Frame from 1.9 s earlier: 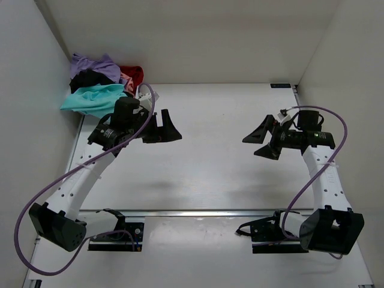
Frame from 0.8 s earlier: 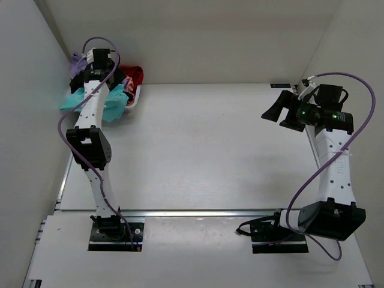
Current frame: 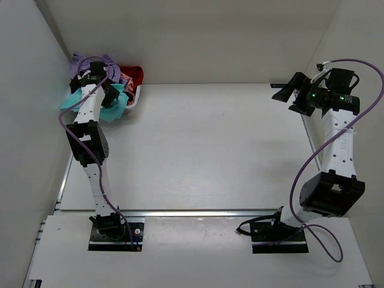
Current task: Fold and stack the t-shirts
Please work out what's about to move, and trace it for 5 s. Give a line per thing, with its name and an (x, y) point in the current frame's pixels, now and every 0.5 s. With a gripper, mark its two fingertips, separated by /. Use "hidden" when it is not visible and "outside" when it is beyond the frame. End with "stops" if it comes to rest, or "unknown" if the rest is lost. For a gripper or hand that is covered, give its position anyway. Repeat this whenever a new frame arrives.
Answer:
teal t-shirt: (98, 102) (101, 98) (148, 83) (197, 142) (204, 167) (205, 176) (202, 170) (194, 154) stops
robot's left gripper: (110, 105)/(116, 99) (112, 88)/(112, 88) (162, 52)/(162, 52) (153, 61)/(153, 61) (138, 130)/(146, 123) (160, 187)/(163, 185) (173, 157)/(173, 157) (172, 122)/(172, 122) (142, 171)/(144, 170) (144, 171)/(148, 170) (135, 169)/(149, 162)
robot's right gripper: (273, 96)/(289, 107) (278, 99)/(286, 103) (269, 113)/(277, 115) (270, 121)/(283, 124) (243, 150)/(261, 153) (260, 164)/(279, 169) (257, 172)/(259, 172) (241, 176)/(244, 176) (241, 175)/(258, 179) (243, 186)/(262, 190) (243, 185)/(262, 189)

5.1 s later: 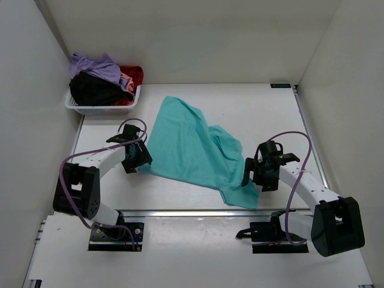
teal t-shirt: (194, 154) (195, 150) (203, 122) (198, 85) (197, 104) (201, 111) (203, 106) (200, 145) (200, 146) (200, 143) (200, 139)
robot's left gripper: (136, 171)/(149, 164) (148, 167)/(148, 167) (153, 91)/(153, 91) (129, 43)/(129, 43) (134, 52)/(134, 52) (144, 53)/(144, 53) (140, 105)/(140, 105) (143, 161)/(143, 161) (139, 176)/(139, 176) (139, 165)/(139, 165) (139, 158)/(139, 158)
robot's right gripper: (243, 185)/(262, 189) (240, 197)/(256, 199) (250, 116)/(251, 116) (271, 75)/(273, 76) (272, 72)/(274, 72) (276, 49)/(278, 49) (263, 105)/(265, 106) (248, 182)/(250, 183) (248, 175)/(249, 176) (244, 156)/(246, 157) (242, 149)/(243, 149)

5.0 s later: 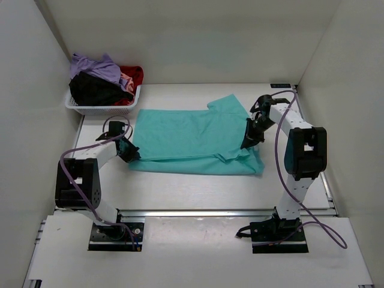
teal t-shirt: (200, 139) (200, 137) (200, 137) (200, 137) (199, 151) (201, 166) (199, 169) (199, 169) (199, 169) (199, 168) (200, 166)
robot's left gripper: (139, 157)/(139, 157) (139, 153)/(139, 152) (134, 143)/(136, 140) (144, 154)/(146, 151) (143, 171)/(144, 170) (143, 187)/(144, 186) (137, 164)/(137, 164) (128, 142)/(132, 139) (131, 142)/(135, 139) (136, 139)/(136, 139) (138, 138)/(138, 138)
robot's right gripper: (242, 148)/(243, 149) (241, 144)/(242, 145) (237, 136)/(248, 140) (227, 155)/(238, 156) (226, 171)/(237, 172) (230, 187)/(243, 190) (228, 140)/(247, 141) (228, 115)/(246, 117) (230, 120)/(246, 122) (229, 124)/(235, 125) (237, 122)/(238, 122)

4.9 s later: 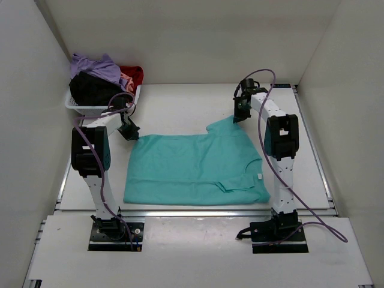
teal t-shirt: (200, 166) (201, 166) (197, 173) (196, 178) (196, 179) (196, 180) (196, 181) (195, 182) (195, 182) (193, 175) (191, 162)
robot's left gripper: (137, 138)/(137, 138) (139, 136)/(139, 136) (131, 142)/(131, 142) (131, 151)/(131, 151) (131, 161)/(131, 161) (131, 166)/(131, 166) (128, 166)/(128, 166) (123, 170)/(127, 167) (143, 159)/(145, 159) (152, 170)/(153, 170) (166, 182)/(166, 182)
robot's right gripper: (235, 122)/(236, 122) (240, 119)/(241, 119) (240, 143)/(241, 143) (246, 157)/(248, 157) (245, 169)/(247, 169) (247, 174)/(249, 174) (248, 174)/(249, 174) (239, 180)/(256, 181) (239, 180)/(242, 180) (229, 163)/(234, 164) (206, 119)/(211, 119)

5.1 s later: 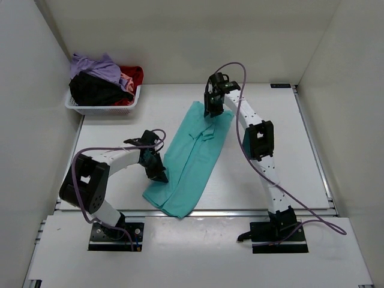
teal t-shirt: (191, 160) (191, 160) (191, 160) (193, 157) (193, 147) (194, 145) (194, 145) (194, 145) (194, 151) (197, 140) (197, 133)
robot's left gripper: (167, 181)/(167, 181) (173, 131)/(174, 131) (185, 131)/(185, 131) (192, 123)/(192, 123) (180, 113)/(180, 113) (172, 112)/(175, 110) (161, 187)/(167, 185) (165, 187)/(172, 184) (169, 195)/(169, 195) (176, 160)/(176, 160) (176, 136)/(177, 136)
robot's right gripper: (206, 116)/(211, 116) (204, 116)/(212, 115) (196, 171)/(203, 170) (195, 183)/(200, 182) (203, 167)/(209, 166) (200, 148)/(215, 145) (214, 189)/(229, 190) (208, 190)/(220, 192) (213, 197)/(214, 198) (218, 175)/(220, 175) (214, 137)/(217, 137)

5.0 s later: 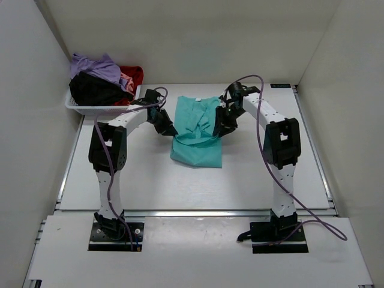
teal t-shirt: (197, 133) (197, 133) (197, 133) (196, 134) (196, 134) (196, 134) (193, 138) (183, 151) (183, 154) (185, 158) (188, 158)
robot's left gripper: (175, 135)/(177, 134) (167, 136)/(170, 133) (174, 148)/(175, 147) (170, 162)/(170, 162) (167, 157)/(169, 153) (169, 165)/(174, 159) (174, 163)/(174, 163) (165, 187)/(165, 187) (164, 190)/(164, 190) (162, 196)/(162, 196) (164, 168)/(164, 168)
robot's right gripper: (214, 135)/(219, 136) (218, 139)/(229, 142) (215, 151)/(226, 154) (216, 159)/(227, 161) (215, 169)/(228, 174) (212, 165)/(223, 171) (216, 169)/(217, 170) (216, 189)/(220, 191) (206, 182)/(215, 187) (213, 192)/(214, 193) (216, 174)/(217, 174)

